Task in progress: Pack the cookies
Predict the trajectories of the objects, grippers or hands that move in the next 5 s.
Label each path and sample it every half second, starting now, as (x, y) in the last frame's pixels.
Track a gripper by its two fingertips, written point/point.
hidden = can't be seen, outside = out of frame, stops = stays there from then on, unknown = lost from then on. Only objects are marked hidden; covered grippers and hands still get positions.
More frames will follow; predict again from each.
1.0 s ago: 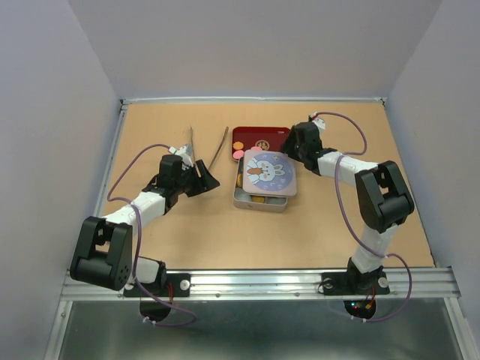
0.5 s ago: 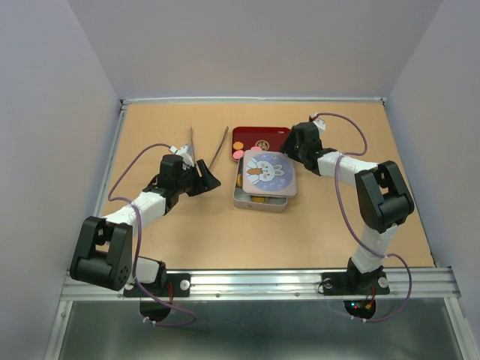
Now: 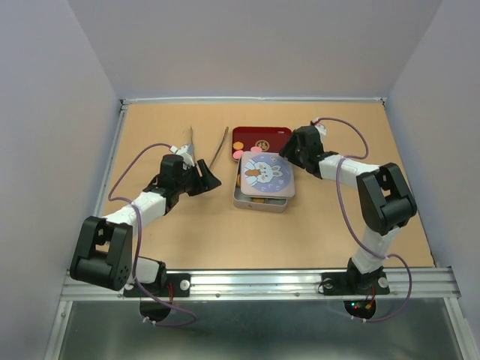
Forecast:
robot's left gripper: (209, 186)/(220, 182) (216, 189)/(227, 186) (217, 189)/(228, 186) (218, 188)/(229, 185) (219, 188)/(230, 185) (220, 190)/(231, 187) (219, 189)/(230, 186) (216, 177)/(228, 174) (235, 168)/(247, 166) (245, 185)/(257, 185) (244, 198)/(255, 196)
robot's right gripper: (282, 151)/(293, 157) (282, 155)/(293, 161) (280, 159)/(290, 166) (278, 160)/(288, 167) (282, 168)/(293, 174) (282, 170)/(292, 176) (281, 170)/(290, 175) (282, 183)/(289, 187) (285, 188)/(291, 192) (285, 191)/(291, 194) (286, 192)/(292, 195)

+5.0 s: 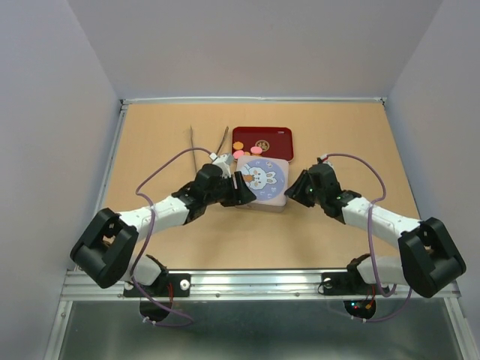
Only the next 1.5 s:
robot's left gripper: (244, 198)/(255, 196) (237, 142)/(251, 142) (154, 154)/(180, 146) (128, 191)/(146, 174)
robot's right gripper: (286, 192)/(292, 195) (291, 165)/(302, 168) (318, 152)/(340, 155) (314, 167)/(334, 170)

